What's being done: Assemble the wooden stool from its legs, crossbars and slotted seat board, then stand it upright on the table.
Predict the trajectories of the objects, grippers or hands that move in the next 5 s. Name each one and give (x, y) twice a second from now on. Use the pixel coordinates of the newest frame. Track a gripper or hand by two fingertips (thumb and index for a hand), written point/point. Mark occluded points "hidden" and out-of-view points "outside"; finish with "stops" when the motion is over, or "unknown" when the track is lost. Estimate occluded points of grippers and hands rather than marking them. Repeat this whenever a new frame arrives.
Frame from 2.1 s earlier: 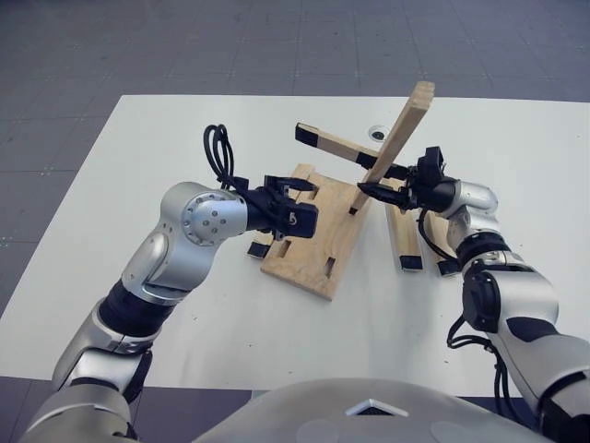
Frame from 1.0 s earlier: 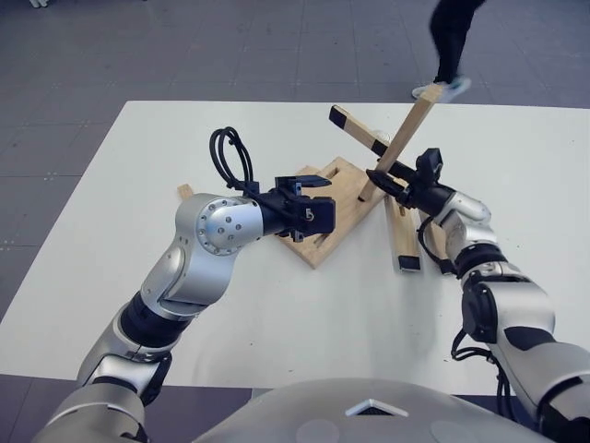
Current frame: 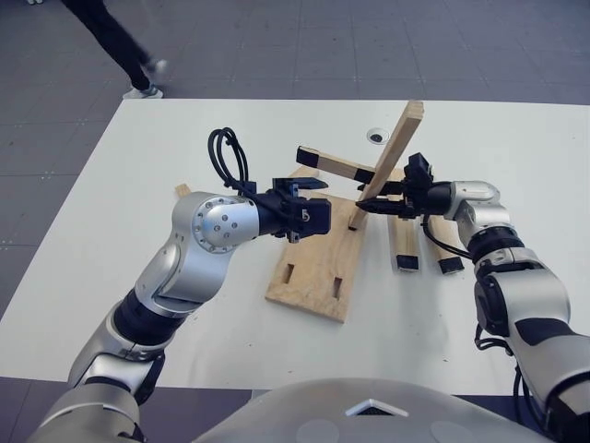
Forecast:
wooden stool leg: (388, 162) (384, 157) (384, 157) (384, 157) (384, 157) (385, 159) (387, 162) (383, 159) (379, 156) stops
short wooden crossbar: (336, 165) (332, 160) (332, 160) (332, 160) (332, 160) (334, 159) (336, 158) (332, 159) (328, 159) stops
left gripper: (328, 185)/(323, 223) (324, 189)/(319, 227) (309, 208)/(307, 244) (305, 217)/(305, 250) (312, 220)/(314, 251) (313, 220)/(316, 251) (314, 220)/(317, 252) (290, 228)/(295, 259) (267, 236)/(273, 265) (264, 235)/(271, 263) (268, 227)/(276, 256)
right gripper: (355, 204)/(368, 186) (356, 203)/(365, 177) (400, 134)/(417, 105) (457, 0)/(496, 0) (369, 0)/(396, 0) outside outside outside (442, 207)/(490, 196) (431, 248)/(475, 240) (433, 246)/(464, 239)

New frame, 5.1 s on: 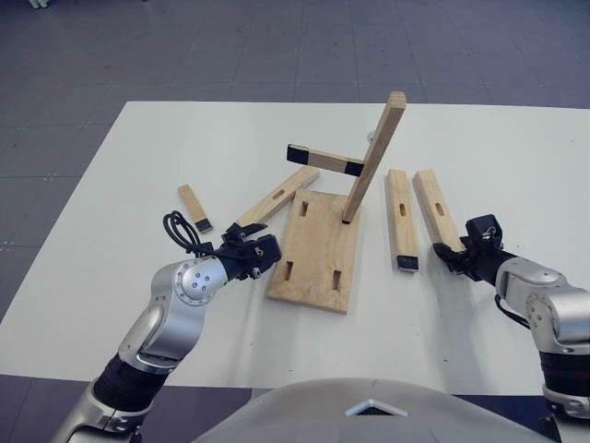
wooden stool leg: (441, 221) (426, 131) (412, 41) (390, 6) (363, 10) (335, 13) (326, 16) (327, 18) (263, 36) (216, 58) (199, 78)
left gripper: (268, 225)/(277, 255) (277, 134)/(294, 162) (285, 42)/(311, 69) (289, 4)/(320, 26) (290, 3)/(323, 15) (290, 1)/(326, 4) (297, 0)/(334, 0) (309, 0)/(346, 0) (272, 9)/(295, 13) (253, 49)/(268, 58) (255, 101)/(272, 115)
right gripper: (433, 245)/(461, 237) (414, 143)/(440, 138) (395, 41)/(419, 40) (374, 5)/(398, 2) (353, 12)/(377, 5) (331, 20)/(357, 8) (326, 30)/(351, 16) (332, 42)/(355, 28) (368, 130)/(378, 100) (371, 236)/(370, 191) (353, 321)/(346, 270)

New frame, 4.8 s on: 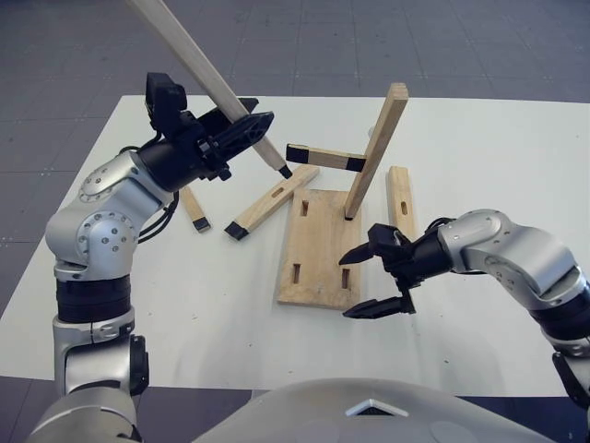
slotted wooden seat board: (323, 248) (323, 248) (323, 248) (323, 248) (329, 243) (344, 242) (351, 243) stops
wooden stool leg: (378, 150) (378, 150) (378, 150) (378, 150) (374, 143) (369, 137) (367, 135) (366, 134) (365, 134) (366, 134) (361, 135)
wooden stool leg: (204, 76) (191, 81) (182, 83) (183, 83) (183, 83) (199, 107) (217, 136) (229, 157) (243, 170) (259, 172) (257, 180)
left gripper: (258, 101)/(274, 114) (251, 102)/(268, 116) (247, 101)/(264, 115) (248, 102)/(265, 116) (249, 101)/(266, 115) (261, 127)/(276, 143) (270, 153)/(284, 169) (272, 166)/(286, 181) (279, 174)/(293, 189) (292, 174)/(307, 189) (295, 183)/(306, 201)
right gripper: (343, 315)/(338, 263) (369, 330)/(358, 280) (369, 316)/(359, 266) (360, 321)/(349, 269) (369, 320)/(355, 272) (392, 311)/(374, 264) (398, 298)/(381, 250) (391, 280)/(377, 233) (386, 269)/(374, 222) (384, 269)/(372, 221) (380, 269)/(368, 221)

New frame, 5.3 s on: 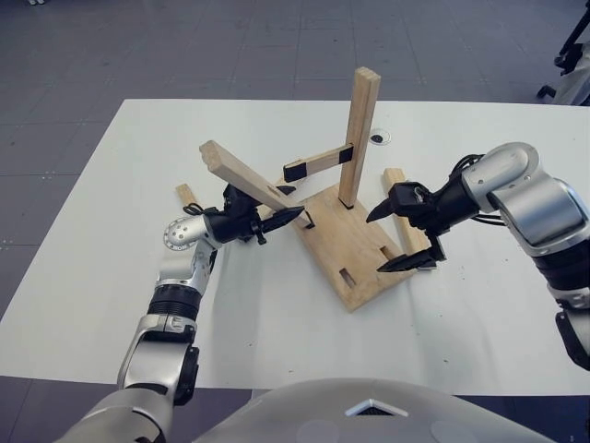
slotted wooden seat board: (352, 246) (341, 243) (336, 242) (326, 234) (328, 231) (338, 253) (342, 261) (337, 268) stops
wooden stool leg: (358, 136) (349, 133) (346, 132) (336, 127) (329, 125) (351, 142) (360, 149) (362, 159) (368, 163) (372, 166) (374, 166)
short wooden crossbar: (318, 162) (309, 158) (305, 157) (296, 152) (292, 153) (308, 167) (314, 173) (314, 183) (316, 186) (319, 187) (322, 188)
wooden stool leg: (255, 185) (248, 177) (245, 170) (244, 158) (234, 164) (253, 167) (259, 174) (262, 178) (265, 180) (270, 179) (273, 182)
left gripper: (296, 188)/(305, 209) (288, 183)/(297, 203) (285, 179)/(293, 197) (279, 172)/(289, 189) (273, 174)/(283, 188) (288, 183)/(297, 198) (296, 190)/(303, 208) (297, 196)/(302, 215) (299, 197)/(303, 218) (303, 196)/(307, 217) (307, 197)/(309, 220)
right gripper: (377, 269)/(366, 221) (374, 268)/(365, 219) (371, 269)/(363, 221) (367, 269)/(361, 220) (364, 269)/(360, 220) (363, 268)/(360, 218) (360, 267)/(357, 218) (339, 241)/(346, 191) (304, 71)/(345, 66) (293, 128)/(307, 122) (306, 192)/(313, 186)
bystander's hand: outside (588, 30)/(586, 35) (588, 41)/(584, 50) (581, 45)/(574, 56) (579, 39)/(570, 49) (573, 28)/(569, 35) (575, 22)/(567, 32) (571, 25)/(562, 34) stops

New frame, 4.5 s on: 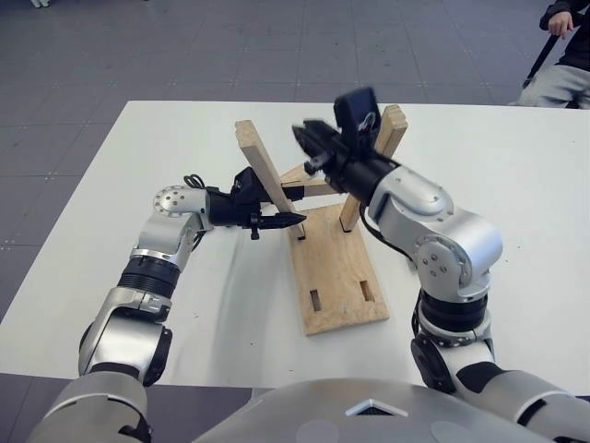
slotted wooden seat board: (336, 268) (336, 268) (342, 262) (349, 257) stops
wooden stool leg: (372, 166) (374, 166) (383, 160) (391, 155) (395, 152) (397, 152) (397, 152) (399, 154) (402, 156) (405, 155) (401, 159)
short wooden crossbar: (319, 187) (322, 188) (330, 183) (339, 177) (343, 175) (344, 175) (344, 175) (347, 176) stops
wooden stool leg: (270, 179) (273, 182) (281, 176) (288, 170) (293, 167) (294, 166) (294, 166) (297, 166) stops
left gripper: (303, 196)/(307, 217) (307, 197)/(309, 220) (311, 192)/(315, 218) (315, 187)/(321, 217) (279, 149)/(298, 182) (230, 71)/(279, 94) outside (242, 26)/(323, 33) (202, 6)/(283, 12) (167, 113)/(238, 121) (253, 256)/(290, 283)
right gripper: (293, 128)/(307, 122) (306, 192)/(313, 186) outside outside outside outside outside outside outside (475, 138)/(489, 132) (465, 285)/(461, 263)
bystander's hand: (572, 29)/(563, 39) (572, 29)/(563, 39) (570, 24)/(562, 33) (568, 19)/(561, 26) outside outside outside outside outside (583, 8)/(574, 18) (572, 24)/(563, 34)

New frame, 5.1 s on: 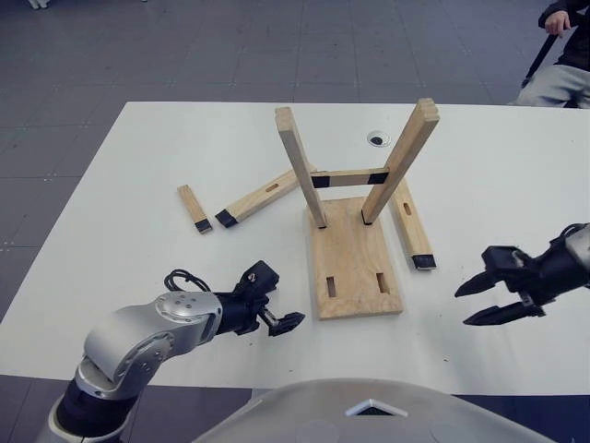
slotted wooden seat board: (353, 257) (348, 252) (330, 233) stops
wooden stool leg: (400, 160) (394, 154) (371, 134) stops
short wooden crossbar: (348, 178) (343, 173) (322, 152) stops
wooden stool leg: (301, 166) (295, 161) (275, 140) stops
short wooden crossbar: (193, 207) (193, 207) (193, 207) (193, 207) (193, 207) (194, 206) (197, 203) (192, 204) (187, 205) (118, 32) hidden
left gripper: (276, 285)/(305, 316) (276, 259)/(305, 282) (229, 219)/(267, 234) (111, 165)/(169, 171) (145, 210)/(190, 212) (166, 214)/(206, 216) (179, 215)/(208, 216) (182, 218)/(201, 218) (185, 222)/(195, 221) (112, 52)/(133, 46) outside
right gripper: (463, 322)/(454, 295) (401, 293)/(398, 264) (373, 236)/(381, 211) (387, 176)/(404, 148) (382, 112)/(411, 86) (379, 111)/(409, 86) (377, 108)/(407, 83) outside outside outside outside

